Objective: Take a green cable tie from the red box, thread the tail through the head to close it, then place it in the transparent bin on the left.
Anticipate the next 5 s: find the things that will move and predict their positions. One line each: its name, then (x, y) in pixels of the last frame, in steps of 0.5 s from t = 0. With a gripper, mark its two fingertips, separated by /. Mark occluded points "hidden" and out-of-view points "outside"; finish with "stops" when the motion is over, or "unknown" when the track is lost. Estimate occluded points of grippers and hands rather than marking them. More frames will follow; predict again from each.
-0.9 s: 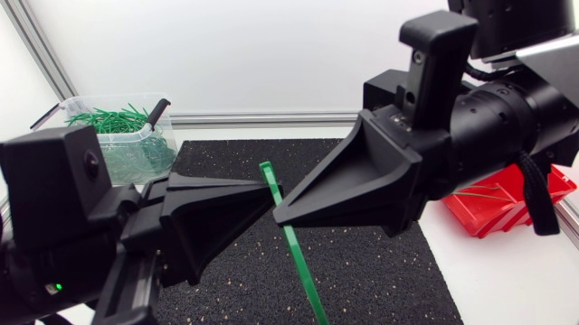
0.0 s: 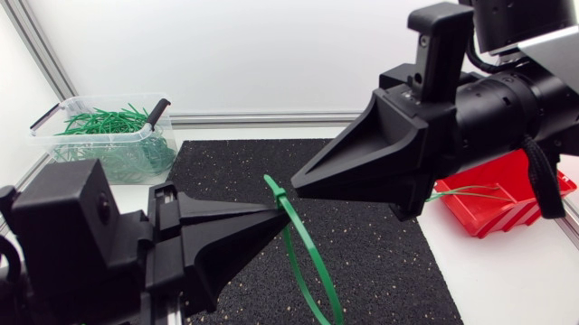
green cable tie: (308, 255) (295, 242) (281, 228) (276, 224) (279, 228) (274, 223) (262, 212) (141, 84) (88, 84) (98, 121) (98, 121)
robot's left gripper: (292, 215)/(292, 216) (274, 200)/(274, 201) (268, 196)/(269, 197) (271, 198)/(271, 199) (271, 199)/(272, 199) (279, 214)/(280, 215) (257, 196)/(258, 196) (128, 69)/(128, 69) (68, 73)/(68, 72) (57, 103)/(94, 99) (55, 99)/(104, 95)
robot's right gripper: (286, 186)/(288, 193) (292, 137)/(294, 149) (264, 145)/(268, 156) (243, 158)/(249, 171) (249, 181)/(251, 185) (250, 178)/(250, 178) (258, 167)/(262, 171) (279, 162)/(306, 168) (288, 174)/(317, 177) (318, 167)/(346, 170) (379, 156)/(413, 154)

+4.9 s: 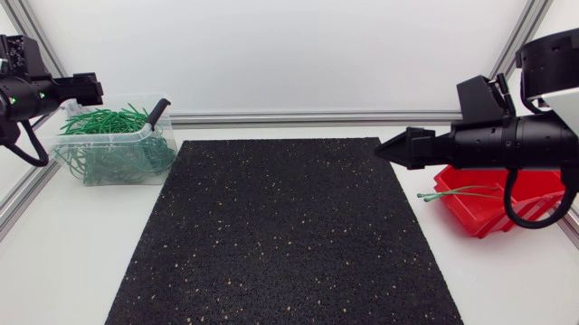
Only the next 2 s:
robot's left gripper: (51, 92)/(99, 88) (54, 122)/(107, 119) (63, 156)/(117, 156) (69, 183)/(121, 184) (71, 202)/(121, 202)
robot's right gripper: (369, 152)/(401, 152) (423, 159)/(464, 156) (447, 175)/(497, 170) (451, 190)/(504, 186) (452, 197)/(504, 195)

